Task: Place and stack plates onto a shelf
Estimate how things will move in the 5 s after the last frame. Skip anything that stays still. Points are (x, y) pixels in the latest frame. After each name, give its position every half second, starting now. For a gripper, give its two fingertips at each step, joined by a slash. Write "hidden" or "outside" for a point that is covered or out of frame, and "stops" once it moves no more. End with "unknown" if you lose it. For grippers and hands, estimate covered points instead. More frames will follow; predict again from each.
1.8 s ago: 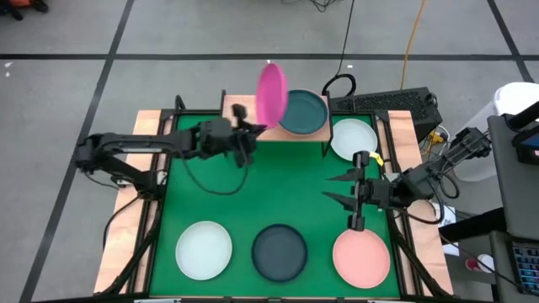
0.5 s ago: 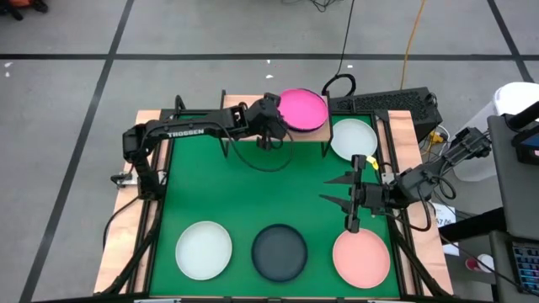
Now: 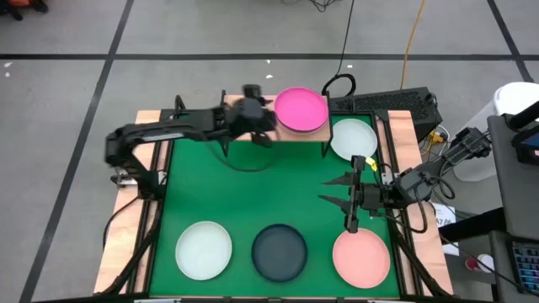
pale blue plate: (354, 140) (354, 140) (354, 140) (354, 140) (354, 140) (354, 140) (342, 123) (322, 91) (269, 87) (245, 104) (246, 106)
robot's left gripper: (271, 100)/(272, 111) (238, 138)/(242, 150) (227, 146)/(230, 158) (227, 146)/(230, 158) (227, 147)/(230, 158) (227, 147)/(230, 158) (228, 149)/(230, 160) (227, 146)/(230, 157) (218, 137)/(223, 148) (206, 134)/(211, 144) (207, 135)/(212, 144)
robot's right gripper: (319, 196)/(321, 184) (316, 194)/(318, 184) (326, 179)/(328, 171) (341, 167)/(344, 161) (341, 162)/(345, 156) (346, 159)/(346, 159) (347, 155)/(347, 155) (324, 114)/(324, 114) (268, 116)/(268, 116) (251, 131)/(251, 131) (254, 129)/(254, 129)

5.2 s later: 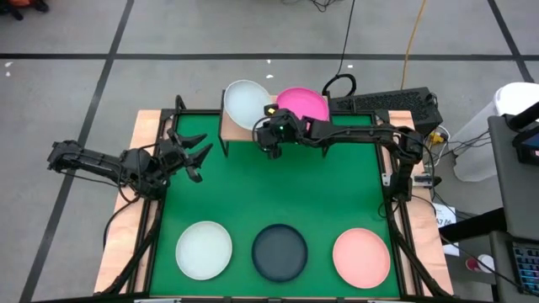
robot's left gripper: (207, 135)/(212, 144) (207, 135)/(212, 144) (208, 135)/(213, 145) (209, 137)/(214, 146) (217, 145)/(222, 154) (233, 184)/(233, 195) (234, 218)/(231, 228) (221, 220)/(219, 230) (238, 224)/(234, 235) (255, 240)/(248, 246) (259, 245)/(252, 249)
robot's right gripper: (256, 129)/(256, 129) (255, 129)/(255, 127) (254, 131)/(254, 126) (253, 137)/(253, 126) (287, 177)/(286, 164) (308, 188)/(309, 175) stops

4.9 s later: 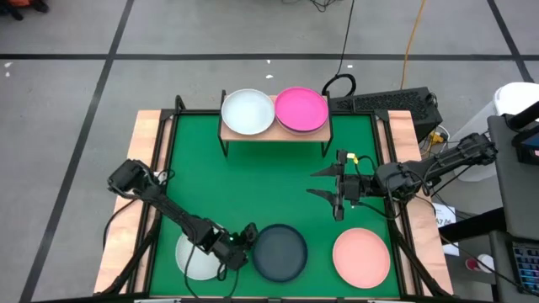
dark navy plate: (280, 252) (271, 214) (262, 176) (249, 114) stops
robot's left gripper: (258, 243)/(250, 249) (256, 242)/(256, 243) (245, 193)/(245, 193) (234, 136)/(234, 136) (233, 131)/(233, 131) (228, 126)/(227, 127) (229, 123)/(227, 127) (221, 111)/(220, 118) (222, 143)/(222, 151) stops
robot's right gripper: (307, 189)/(307, 175) (307, 189)/(307, 175) (307, 189)/(307, 176) (307, 189)/(307, 176) (306, 187)/(307, 174) (306, 188)/(307, 175) (306, 188)/(307, 175) (306, 189)/(307, 176) (318, 205)/(316, 193) (343, 212)/(345, 203) (353, 220)/(356, 212)

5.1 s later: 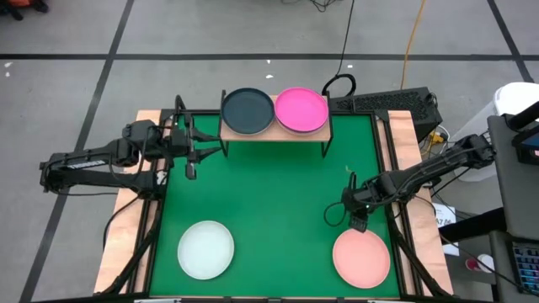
peach plate: (361, 258) (362, 259) (358, 262) (355, 263) (354, 263) (343, 249) (291, 187) (253, 123) (248, 109) (248, 102) (248, 101)
robot's right gripper: (353, 220)/(356, 213) (351, 228)/(353, 220) (355, 232)/(356, 224) (350, 234)/(349, 226) (352, 237)/(352, 231) (346, 232)/(346, 232) (307, 155)/(307, 155) (271, 103)/(271, 103) (267, 83)/(267, 83) stops

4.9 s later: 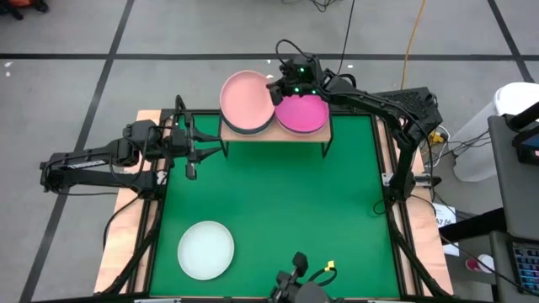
robot's left gripper: (221, 139)/(222, 148) (221, 139)/(222, 148) (221, 139)/(222, 148) (221, 139)/(221, 147) (225, 113)/(229, 120) (242, 101)/(246, 108) (243, 112)/(246, 117) (236, 94)/(239, 101) (212, 183)/(213, 190) (217, 259)/(216, 268) (222, 273)/(221, 282)
robot's right gripper: (267, 85)/(268, 85) (265, 84)/(268, 81) (273, 92)/(274, 86) (292, 129)/(292, 121) (298, 144)/(299, 136) (314, 150)/(314, 143) (313, 152)/(314, 144) (313, 150)/(313, 142) (313, 152)/(313, 144) (313, 152)/(313, 144) (312, 157)/(312, 150)

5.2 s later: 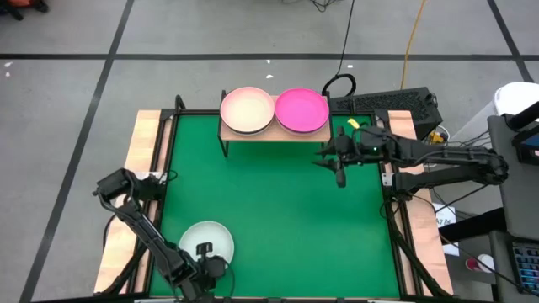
white plate: (205, 250) (203, 242) (217, 175) (231, 109) (244, 93) (248, 99) (248, 103) (247, 106) stops
robot's left gripper: (218, 273)/(219, 281) (208, 269)/(208, 270) (210, 234)/(210, 234) (231, 136)/(231, 137) (245, 115)/(245, 115) (243, 116)/(243, 123) (245, 117)/(245, 126) (240, 116)/(239, 124) (218, 121)/(218, 129) (177, 145)/(177, 150) (197, 159)/(197, 163)
robot's right gripper: (312, 161)/(312, 154) (311, 160)/(311, 153) (310, 158)/(310, 151) (309, 156)/(309, 149) (308, 159)/(308, 152) (308, 159)/(308, 152) (308, 158)/(308, 151) (308, 158)/(308, 151) (333, 161)/(332, 154) (340, 167)/(340, 159) (338, 173)/(338, 166)

